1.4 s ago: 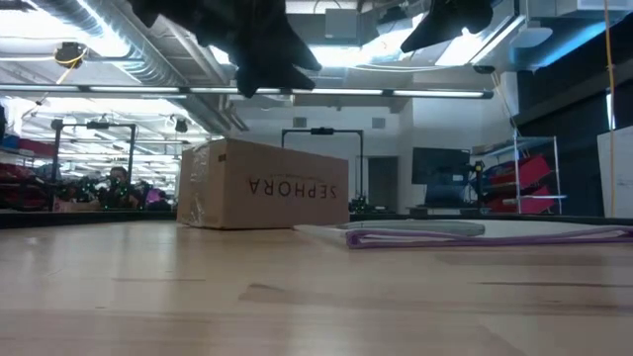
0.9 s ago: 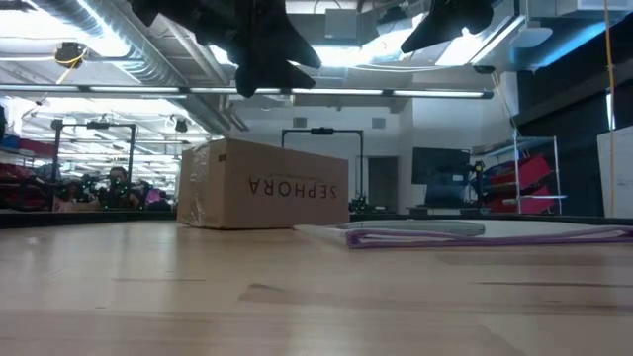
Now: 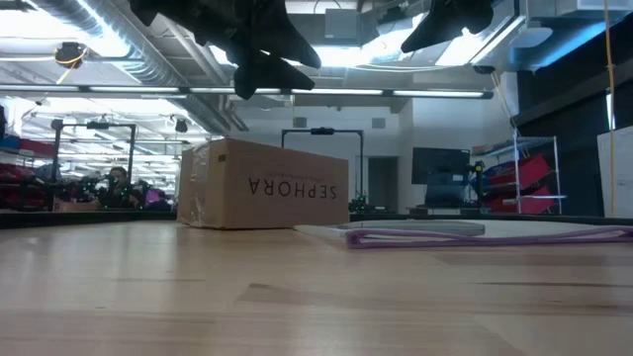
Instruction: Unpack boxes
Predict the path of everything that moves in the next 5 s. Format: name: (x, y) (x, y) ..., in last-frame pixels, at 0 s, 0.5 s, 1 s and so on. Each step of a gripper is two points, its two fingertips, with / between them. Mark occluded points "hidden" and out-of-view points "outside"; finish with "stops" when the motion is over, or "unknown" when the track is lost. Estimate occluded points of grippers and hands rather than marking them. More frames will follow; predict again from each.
robot's left gripper: (314, 84)/(321, 64) (314, 86)/(321, 66) (313, 86)/(321, 66) (313, 87)/(320, 68) (314, 88)/(320, 71) (312, 22)/(316, 2) outside outside outside outside (365, 62)/(370, 43)

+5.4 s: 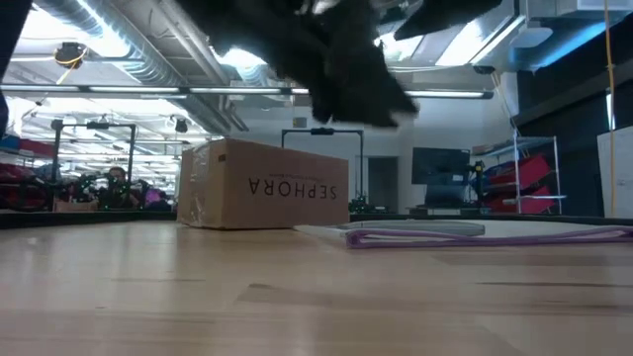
grey utility knife: (410, 227) (410, 227) (410, 227) (410, 228) (416, 207) (424, 180) (424, 172) (423, 168) (422, 164) stops
robot's left gripper: (397, 130)/(416, 119) (368, 189)/(380, 188) (368, 208)/(372, 210) (377, 232)/(382, 237) (381, 230)/(384, 231) (393, 179)/(397, 179) (385, 173)/(388, 174) (388, 169)/(391, 170) (391, 164)/(394, 165) stops
robot's right gripper: (395, 34)/(392, 37) (428, 68)/(423, 82) (452, 142)/(446, 153) (444, 178)/(441, 184) (439, 189)/(434, 193) (430, 164)/(419, 168) (433, 161)/(425, 157) (435, 167)/(429, 163) (437, 170)/(430, 165) stops

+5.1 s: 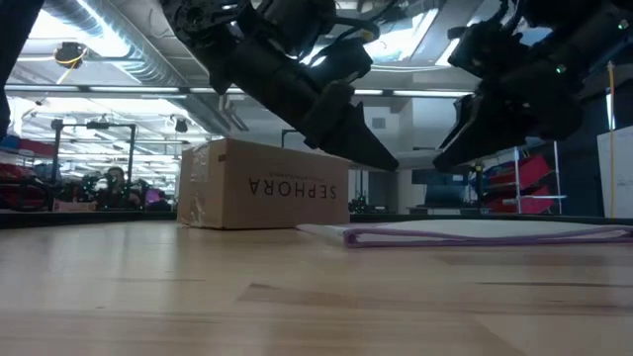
grey utility knife: (419, 161) (418, 155) (410, 146) (408, 144) (408, 144) (413, 147) (420, 145) (415, 124) (407, 77) hidden (361, 2)
robot's left gripper: (391, 162)/(397, 163) (407, 135)/(418, 132) (405, 140)/(413, 140) (405, 140)/(413, 140) (404, 140)/(412, 141) (405, 139)/(412, 141) (405, 136)/(413, 140) (408, 103)/(418, 118) (394, 40)/(407, 59) outside outside
robot's right gripper: (434, 165)/(429, 163) (432, 161)/(427, 157) (424, 151)/(419, 147) (424, 151)/(419, 147) (424, 151)/(419, 147) (421, 147)/(416, 142) (433, 154)/(424, 141) (419, 132)/(415, 121) (411, 87)/(408, 77) (398, 1)/outside outside

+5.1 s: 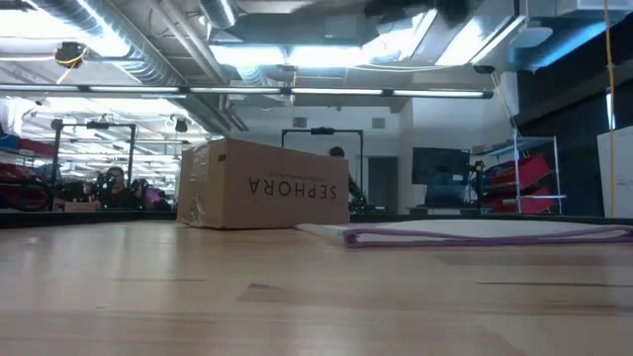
grey utility knife: (361, 2) (323, 5) hidden hidden hidden hidden hidden hidden hidden hidden hidden
robot's right gripper: (363, 14)/(359, 3) (326, 14)/(324, 3) outside outside outside stops

